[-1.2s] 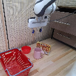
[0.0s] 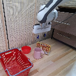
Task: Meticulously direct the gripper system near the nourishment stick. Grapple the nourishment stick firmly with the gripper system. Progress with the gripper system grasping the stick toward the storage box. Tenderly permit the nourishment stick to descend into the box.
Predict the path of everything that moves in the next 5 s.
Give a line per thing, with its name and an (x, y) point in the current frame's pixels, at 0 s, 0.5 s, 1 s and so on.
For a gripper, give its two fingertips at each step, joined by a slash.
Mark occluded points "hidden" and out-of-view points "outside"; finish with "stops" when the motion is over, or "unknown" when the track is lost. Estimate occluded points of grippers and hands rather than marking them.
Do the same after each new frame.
yellow and red snack box: (43, 48) (43, 48) (43, 48) (43, 48) (43, 48) (42, 50) (42, 45) (40, 40) (37, 35) (34, 30) (27, 31)
gripper: (44, 36)/(39, 37) (45, 39)/(39, 40) (44, 43)/(39, 44) (45, 45)/(39, 47) (44, 46)/(40, 47) (42, 46)/(40, 47) (42, 42)/(41, 42) (43, 35)/(41, 35) (40, 29)/(38, 29) (34, 27)/(32, 27) (26, 26)/(24, 27)

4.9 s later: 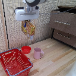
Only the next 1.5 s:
yellow and red snack box: (28, 30) (21, 35) (15, 44) (15, 53)
gripper: (27, 26)/(25, 26) (20, 30)/(18, 30) (15, 38)/(12, 39) (14, 47)/(11, 48)

